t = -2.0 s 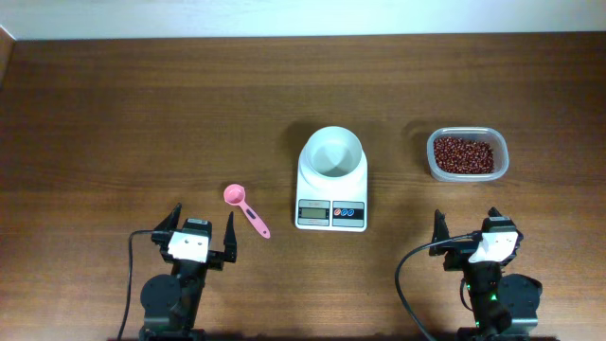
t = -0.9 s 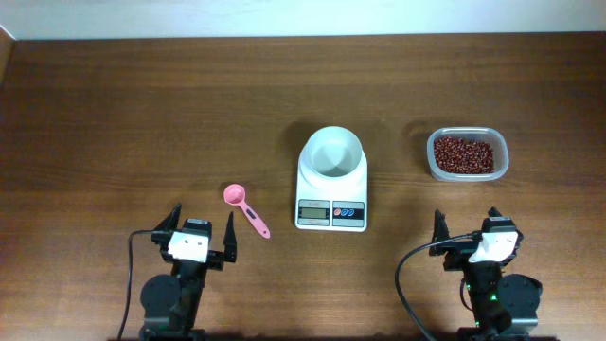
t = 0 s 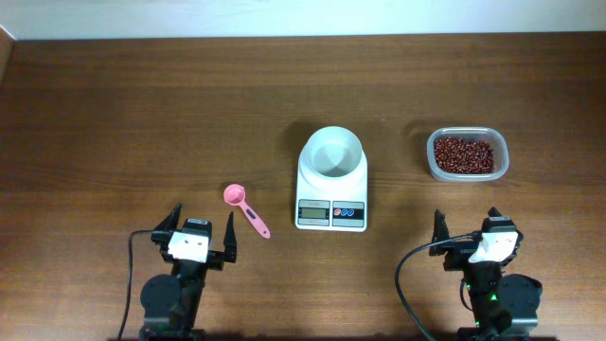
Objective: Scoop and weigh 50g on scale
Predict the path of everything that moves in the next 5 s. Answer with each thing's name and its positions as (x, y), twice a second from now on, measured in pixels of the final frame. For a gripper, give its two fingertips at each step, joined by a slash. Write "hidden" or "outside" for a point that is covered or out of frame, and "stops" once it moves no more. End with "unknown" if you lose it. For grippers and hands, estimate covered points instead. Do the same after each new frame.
robot's left gripper: (181, 205)/(231, 213) (181, 205)/(231, 213) (180, 203)/(230, 211) (182, 191)/(235, 205) (176, 188)/(232, 202) (169, 187)/(228, 200) (160, 179)/(221, 192) (180, 155)/(236, 173) (190, 131)/(243, 152) (194, 130)/(244, 143) (180, 137)/(227, 123)

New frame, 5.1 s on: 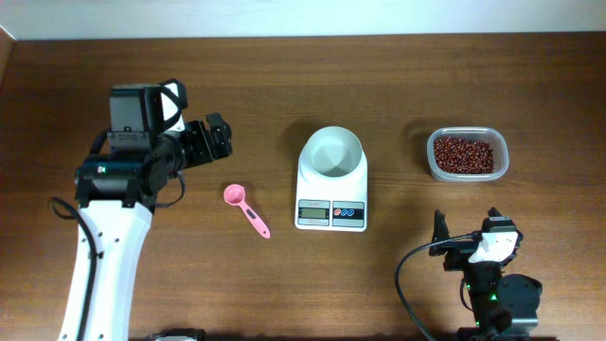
robot's left gripper: (183, 143)/(229, 129) (188, 154)/(228, 141) (194, 160)/(227, 148) (196, 171)/(227, 158) (199, 175)/(230, 163) (203, 177)/(232, 165) (210, 205)/(234, 194) (217, 201)/(232, 194) (226, 201)/(234, 197) (229, 197)/(231, 196) (230, 197)/(231, 197)

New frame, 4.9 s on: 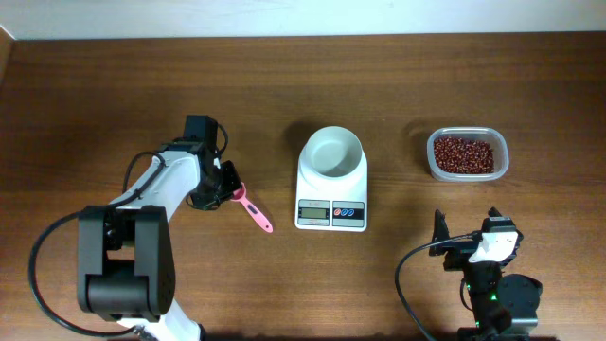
pink measuring scoop: (248, 205) (251, 183) (250, 188) (255, 189) (271, 192) (291, 196) (323, 208) (324, 211) (324, 211) (324, 214) (331, 217)
robot's left gripper: (230, 197)/(230, 197) (228, 179)/(228, 179) (224, 190)/(225, 190) (224, 190)/(225, 190) (228, 190)/(229, 190) (269, 201)/(269, 200) (298, 208)/(299, 208) (301, 212)/(302, 212) (298, 213)/(298, 212) (297, 212)/(297, 212) (276, 225)/(302, 196)
robot's right gripper: (439, 211)/(489, 209) (439, 211)/(489, 209) (437, 212)/(487, 208) (407, 223)/(428, 217) (399, 203)/(417, 202) (331, 221)/(346, 217) (314, 215)/(325, 216) (317, 210)/(326, 211) (318, 212)/(324, 213) (321, 214)/(323, 214) (325, 222)/(326, 222)

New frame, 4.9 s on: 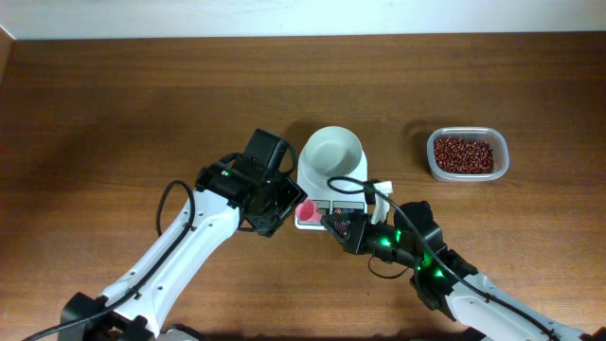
pink measuring scoop: (325, 219) (356, 210) (375, 214) (417, 198) (454, 184) (482, 171) (503, 161) (492, 159) (487, 160) (481, 160) (487, 151)
robot's left gripper: (283, 222)/(302, 200) (265, 227)/(299, 194) (258, 202)/(301, 189) stops
robot's right gripper: (325, 220)/(325, 220) (358, 211)/(358, 211) (379, 215)/(379, 215) (438, 203)/(438, 203) (451, 183)/(451, 183) (474, 151)/(474, 151) (499, 161)/(499, 161) (490, 165)/(490, 165) (468, 167)/(468, 167) (480, 160)/(480, 160) (495, 153)/(495, 153)

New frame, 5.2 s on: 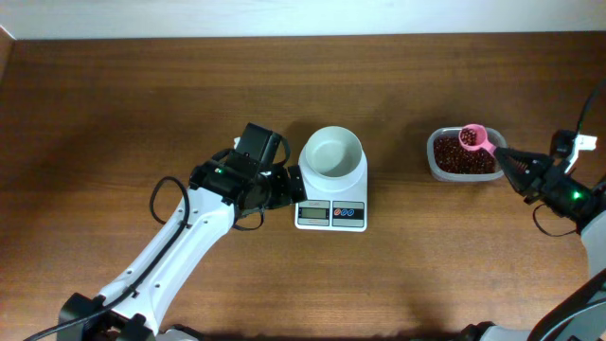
pink measuring scoop: (490, 148) (499, 146) (491, 148) (478, 152) (465, 154) (465, 154) (465, 154) (465, 155) (464, 157) (459, 161) (458, 161)
robot's left gripper: (258, 201)/(302, 188) (258, 201)/(302, 188) (258, 201)/(302, 188) (260, 200)/(301, 187) (333, 203)/(333, 203) (337, 213)/(337, 213) (339, 213)/(339, 213) (342, 212)/(342, 212) (323, 196)/(323, 196) (334, 210)/(334, 210) (340, 211)/(340, 211)
robot's right gripper: (496, 152)/(496, 152) (502, 149)/(502, 149) (498, 151)/(497, 152) (487, 158)/(486, 158) (472, 158)/(472, 158) (472, 158)/(471, 158) (472, 158)/(471, 158) (472, 158)/(471, 158) (471, 159)/(471, 160) (461, 162)/(461, 162) (461, 162)/(461, 162)

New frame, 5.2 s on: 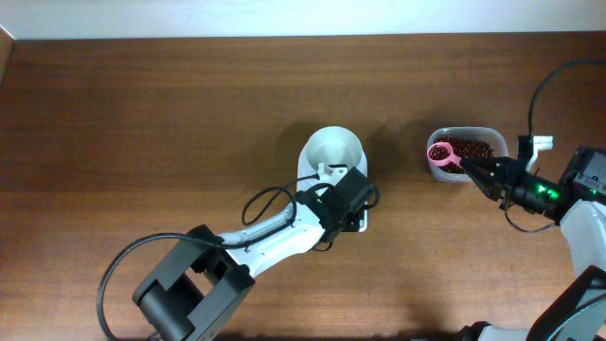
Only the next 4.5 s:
pink measuring scoop: (458, 161) (456, 162) (454, 163) (453, 164) (432, 164) (387, 161) (368, 152) (359, 151) stops
robot's left gripper: (339, 212)/(339, 212) (332, 217)/(334, 218) (259, 194)/(302, 219) (231, 185)/(269, 224) (230, 176)/(259, 223) stops
robot's right gripper: (461, 162)/(461, 162) (462, 162)/(462, 162) (458, 163)/(458, 163) (457, 164)/(457, 164) (453, 164)/(453, 164) (390, 160)/(391, 160) (369, 148)/(369, 148) (358, 151)/(358, 151) (353, 153)/(353, 153) (357, 150)/(357, 149)

